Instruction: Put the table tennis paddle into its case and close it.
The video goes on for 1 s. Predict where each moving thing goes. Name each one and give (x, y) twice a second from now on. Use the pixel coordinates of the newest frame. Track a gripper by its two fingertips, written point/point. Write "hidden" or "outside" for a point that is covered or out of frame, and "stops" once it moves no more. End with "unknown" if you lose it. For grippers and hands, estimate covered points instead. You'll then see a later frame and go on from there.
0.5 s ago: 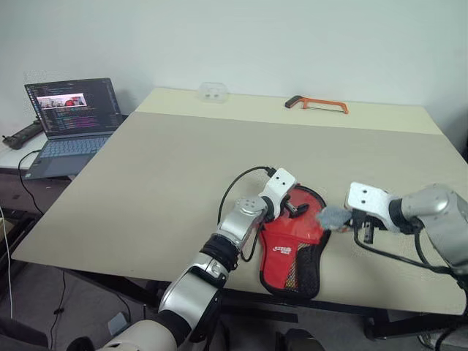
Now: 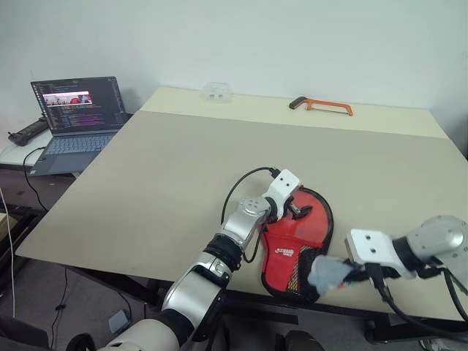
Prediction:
grey plush keychain: (329, 273) (315, 322) (337, 261)
right gripper: (339, 279)/(341, 264) (327, 320)/(325, 306) (346, 268)/(347, 252)

